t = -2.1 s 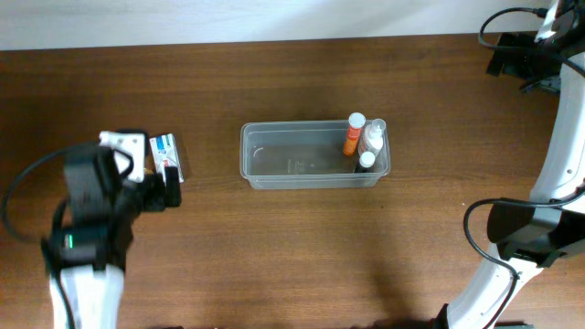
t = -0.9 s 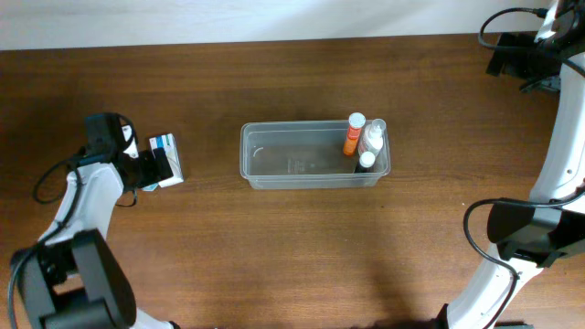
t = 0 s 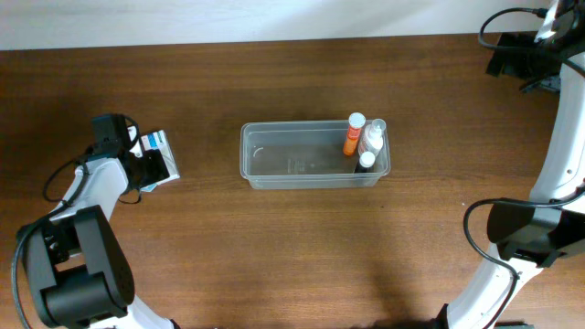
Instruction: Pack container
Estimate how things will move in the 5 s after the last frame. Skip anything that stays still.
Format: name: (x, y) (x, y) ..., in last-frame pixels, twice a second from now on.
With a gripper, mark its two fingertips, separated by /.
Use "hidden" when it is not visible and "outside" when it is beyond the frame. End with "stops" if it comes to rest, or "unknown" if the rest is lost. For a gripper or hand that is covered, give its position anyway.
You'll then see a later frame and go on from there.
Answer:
small gold-lidded jar: (148, 182) (148, 182) (151, 182) (150, 179) (143, 164) hidden hidden hidden hidden (338, 165) hidden
robot's left gripper: (135, 178)/(161, 168) (138, 178)/(162, 169) (142, 177)/(159, 171) (144, 180)/(158, 174) (134, 154)/(150, 148) (200, 101)/(216, 101) (299, 110)/(314, 116) (330, 139)/(345, 146) (333, 149)/(347, 153) (333, 149)/(348, 152) (341, 155)/(356, 157)

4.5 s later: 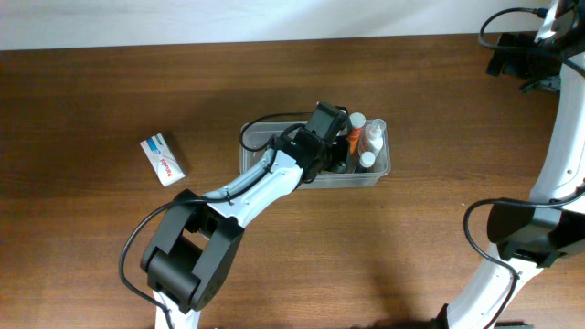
robot's left gripper: (333, 149)/(348, 152) (341, 155)/(356, 157) (340, 155)/(355, 158) (339, 157)/(353, 159) (337, 158)/(355, 161) (333, 157)/(359, 161) (326, 158)/(352, 161) (318, 151)/(344, 154) (308, 150)/(330, 153) (305, 153)/(321, 156) (312, 158)/(328, 161)

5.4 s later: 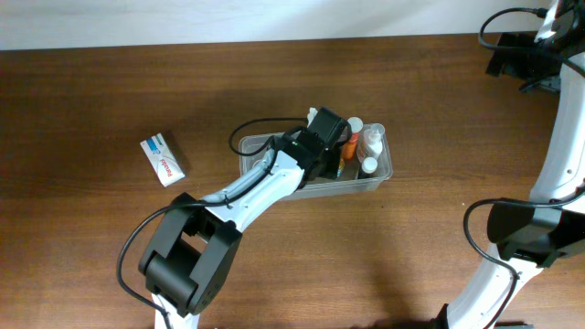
small gold-lidded jar: (335, 165) hidden hidden hidden hidden hidden (333, 163) (341, 163) (348, 162) stops
robot's left gripper: (314, 156)/(330, 159) (320, 154)/(335, 157) (323, 156)/(338, 159) (312, 152)/(328, 155) (307, 149)/(323, 152) (308, 151)/(317, 152) (308, 153)/(317, 154) (308, 151)/(328, 155) (309, 150)/(339, 157) (301, 151)/(338, 158) (291, 136)/(326, 142)

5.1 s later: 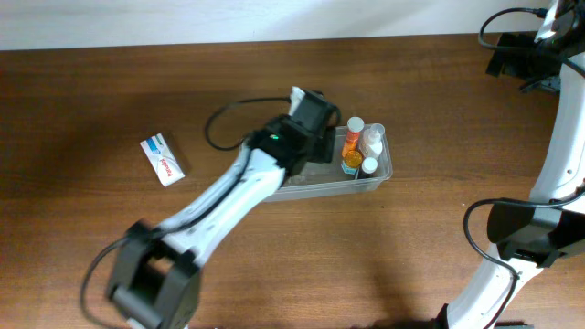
white Panadol box: (163, 160) hidden hidden (163, 160) (163, 160) (164, 160) (171, 150) (183, 131) (209, 123) (262, 137) (298, 152)
robot's left gripper: (285, 132)/(323, 137) (174, 149)/(224, 144) (149, 157)/(190, 136) (145, 172)/(182, 150) (154, 172)/(188, 154) (158, 172)/(187, 158) (165, 168)/(179, 162) (165, 164)/(180, 158) (211, 123)/(228, 126) (266, 142)/(278, 155) (287, 160)/(293, 175)

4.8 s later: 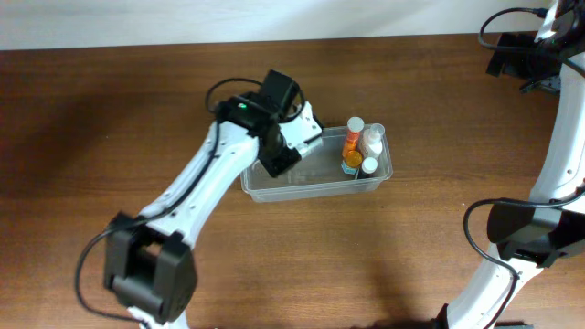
white Panadol box: (297, 146) (301, 162) (303, 171) stops
robot's left gripper: (280, 152)/(290, 166) (296, 159)/(300, 175) (289, 147)/(295, 178) (277, 125)/(293, 166) (169, 158)/(219, 185) (140, 220)/(199, 227) (159, 237)/(211, 235) (146, 242)/(197, 236) (139, 241)/(185, 226) (144, 222)/(191, 215) (145, 214)/(193, 210)

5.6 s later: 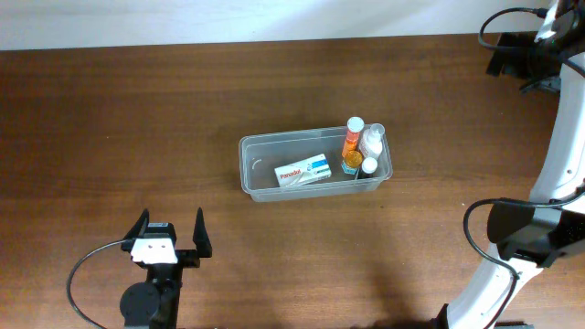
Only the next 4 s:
robot's right gripper: (493, 68)/(544, 84) (493, 68)/(544, 84) (494, 67)/(545, 83) (479, 66)/(549, 74) (477, 138)/(546, 143) (444, 177)/(500, 178) (420, 192)/(469, 191) (412, 199)/(458, 198) (412, 199)/(458, 198)

